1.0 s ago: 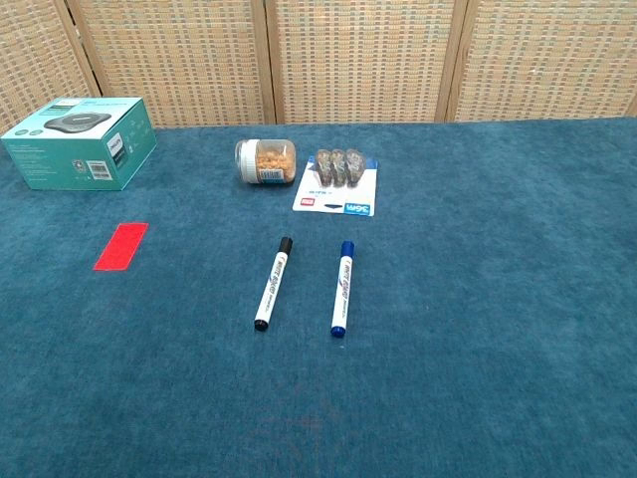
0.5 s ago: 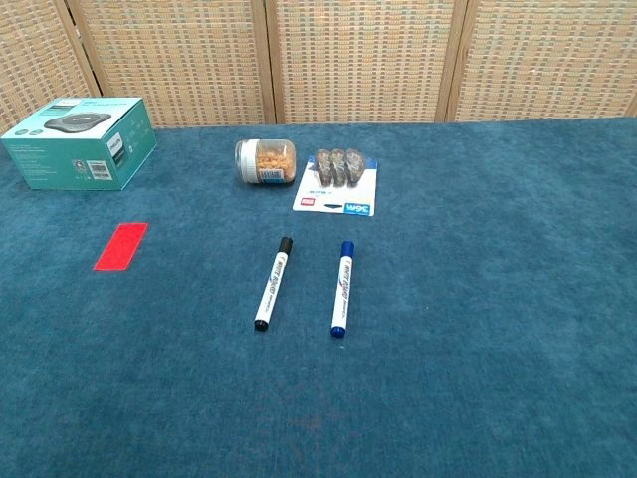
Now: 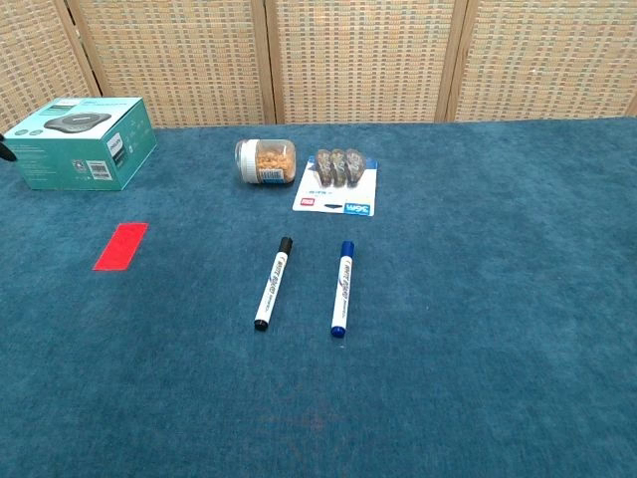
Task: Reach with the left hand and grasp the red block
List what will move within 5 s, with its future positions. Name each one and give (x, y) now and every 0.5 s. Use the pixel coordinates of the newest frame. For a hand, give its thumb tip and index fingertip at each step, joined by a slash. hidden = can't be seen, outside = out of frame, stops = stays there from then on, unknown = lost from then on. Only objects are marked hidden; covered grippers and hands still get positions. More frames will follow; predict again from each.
left robot hand: (0, 175)/(15, 159) (78, 195)/(105, 190) (109, 209)/(130, 207) (124, 215)/(142, 214) (127, 221)/(143, 223) (119, 221)/(132, 226) (118, 211)/(136, 204) (130, 219)/(142, 207) (133, 222)/(142, 215) (132, 224)/(138, 220) (132, 224)/(135, 221)

